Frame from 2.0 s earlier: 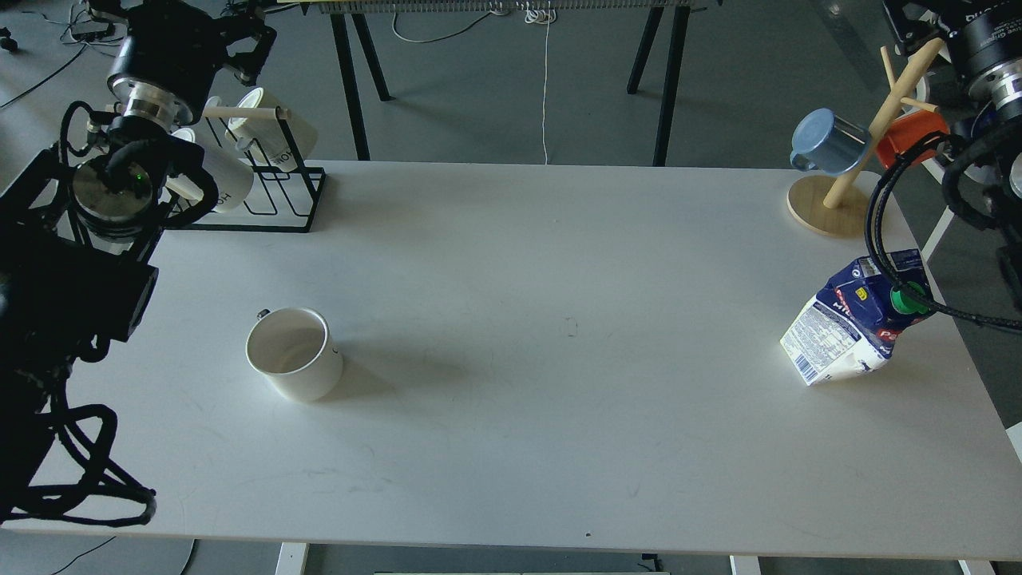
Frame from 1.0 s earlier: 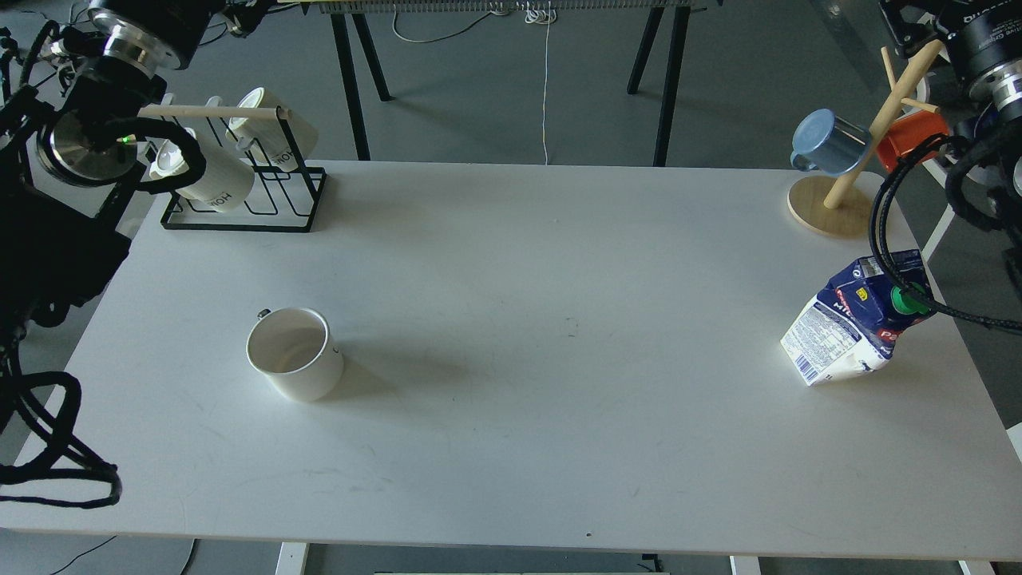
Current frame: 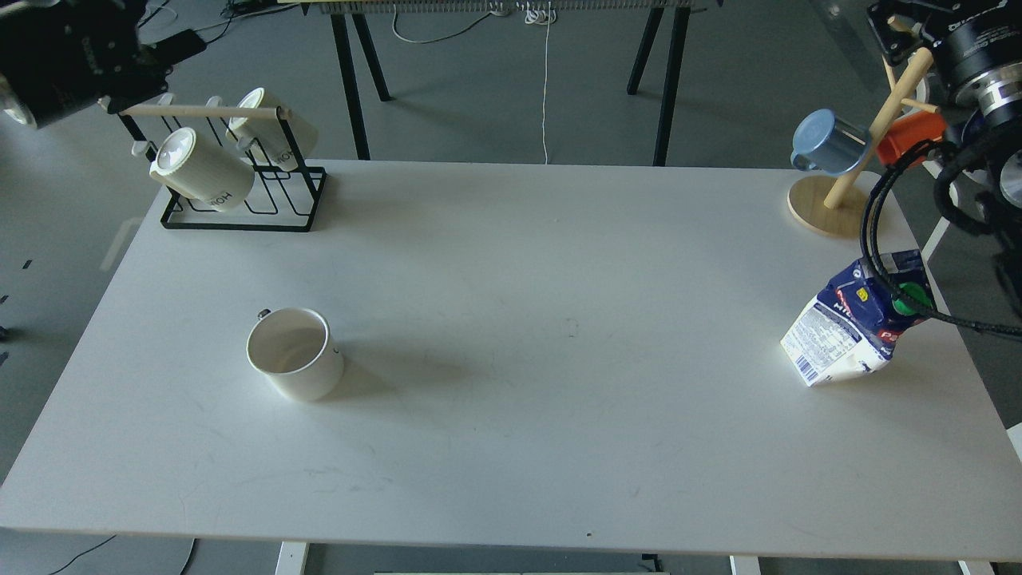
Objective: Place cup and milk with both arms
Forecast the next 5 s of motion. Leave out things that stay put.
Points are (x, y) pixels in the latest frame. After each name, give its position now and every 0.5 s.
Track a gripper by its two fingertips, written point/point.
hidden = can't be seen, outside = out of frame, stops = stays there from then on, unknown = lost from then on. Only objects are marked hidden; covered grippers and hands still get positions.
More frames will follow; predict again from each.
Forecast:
white mug with black handle: (294, 353) (294, 353) (294, 353) (303, 356) (311, 358) (436, 327) (514, 349) (540, 341) (549, 351) stops
robot's left gripper: outside/(204, 57) (290, 185)/(244, 187) (310, 335)/(268, 309) (276, 346)/(261, 339) (284, 346)/(284, 346) (407, 306)/(407, 306) (490, 329)/(489, 328) (520, 325)/(513, 319) (516, 320)/(495, 302) (515, 166)/(470, 164) outside/(423, 27)

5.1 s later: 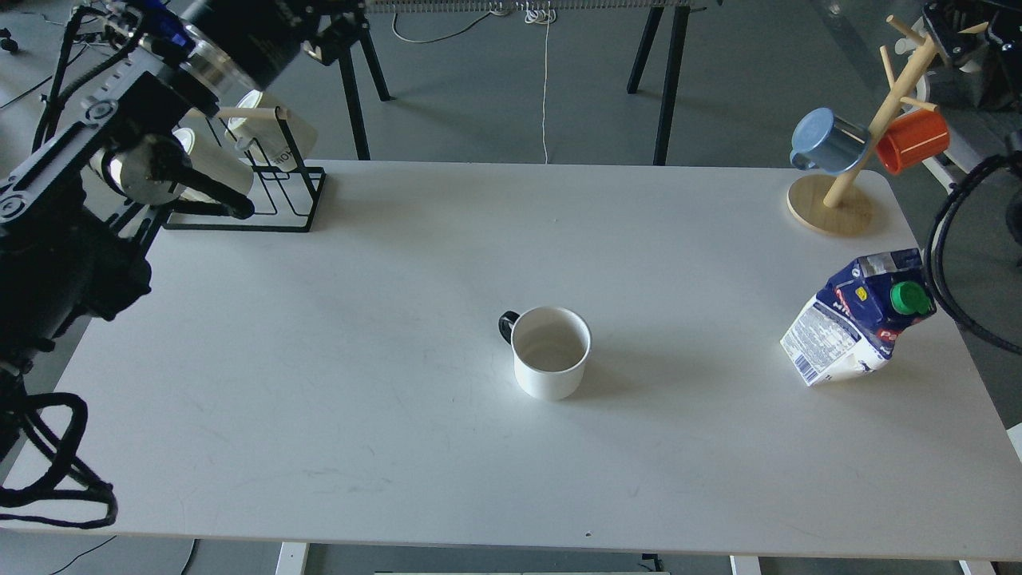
blue and white milk carton: (858, 318) (858, 318) (858, 318) (858, 318) (858, 318) (858, 315) (830, 310) (775, 309) (664, 322) (648, 325) (645, 318)
robot's left gripper: outside/(405, 6) outside outside outside outside outside/(294, 0) outside outside outside/(311, 9) stops
robot's right gripper: outside outside/(971, 62) outside/(971, 217) outside/(937, 361) (927, 366)/(846, 381) (883, 325)/(839, 333) (847, 330)/(842, 331) (780, 324)/(774, 325) (653, 335)/(646, 337) (652, 339)/(630, 346) (675, 342)/(611, 363)

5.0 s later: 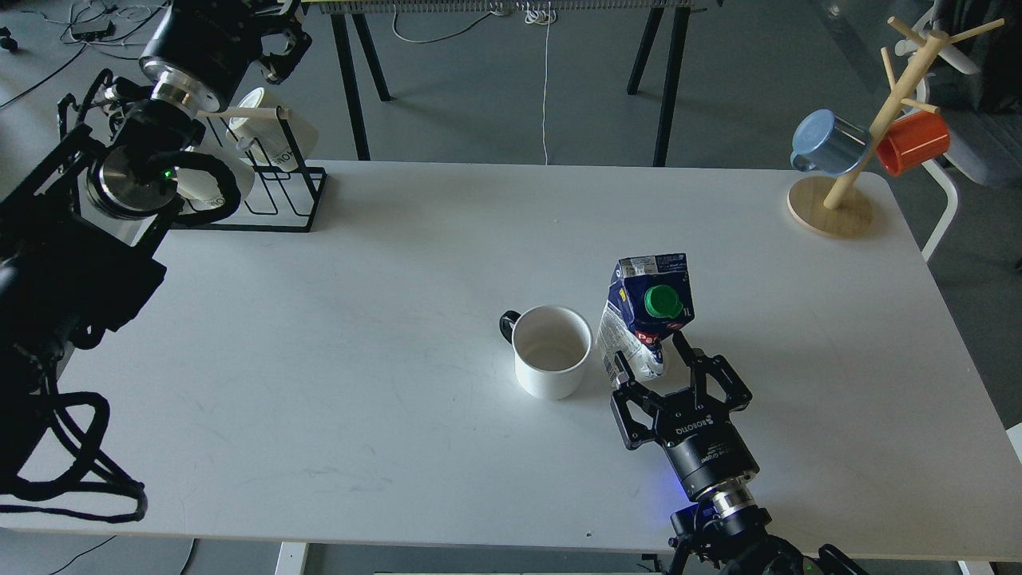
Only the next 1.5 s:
robot's right gripper: (675, 342)/(611, 363) (680, 343)/(612, 367) (709, 375)/(639, 404) (961, 260)/(860, 292)

